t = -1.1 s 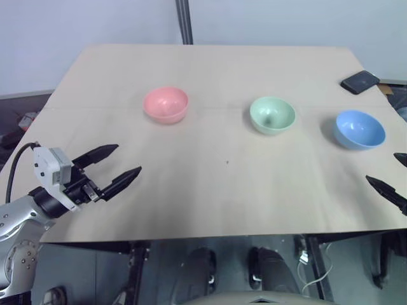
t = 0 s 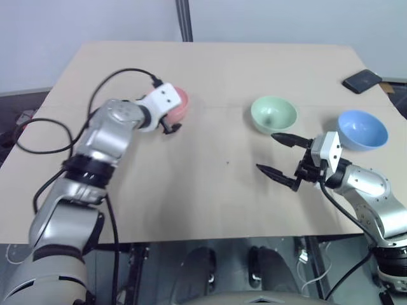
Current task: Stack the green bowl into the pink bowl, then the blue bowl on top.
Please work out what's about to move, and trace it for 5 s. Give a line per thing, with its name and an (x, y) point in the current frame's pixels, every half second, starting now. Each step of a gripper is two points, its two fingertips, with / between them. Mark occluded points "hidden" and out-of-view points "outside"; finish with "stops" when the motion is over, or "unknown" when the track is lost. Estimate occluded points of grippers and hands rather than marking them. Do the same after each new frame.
pink bowl: (166, 105) (190, 121) (220, 141) (228, 150) stops
green bowl: (272, 115) (272, 115) (272, 115) (272, 115) (273, 115) (265, 105) (247, 114) (232, 144) stops
blue bowl: (359, 129) (359, 129) (359, 129) (359, 129) (359, 129) (359, 129) (359, 129) (359, 129) (358, 127) (350, 111) (255, 122)
left gripper: (169, 105)/(182, 125) (196, 128)/(202, 149) (225, 150)/(223, 171) (224, 145)/(224, 175) (176, 137)/(191, 164) (168, 137)/(187, 163) (169, 135)/(189, 160) (172, 135)/(190, 159) (182, 132)/(199, 156) (179, 134)/(197, 158) (174, 136)/(193, 158)
right gripper: (271, 135)/(256, 165) (278, 133)/(260, 161) (289, 132)/(268, 157) (284, 128)/(267, 153) (270, 123)/(262, 146) (262, 123)/(254, 131) (257, 111)/(247, 127) (265, 98)/(251, 130) (335, 126)/(323, 133) (331, 117)/(321, 121) (247, 127)/(240, 142)

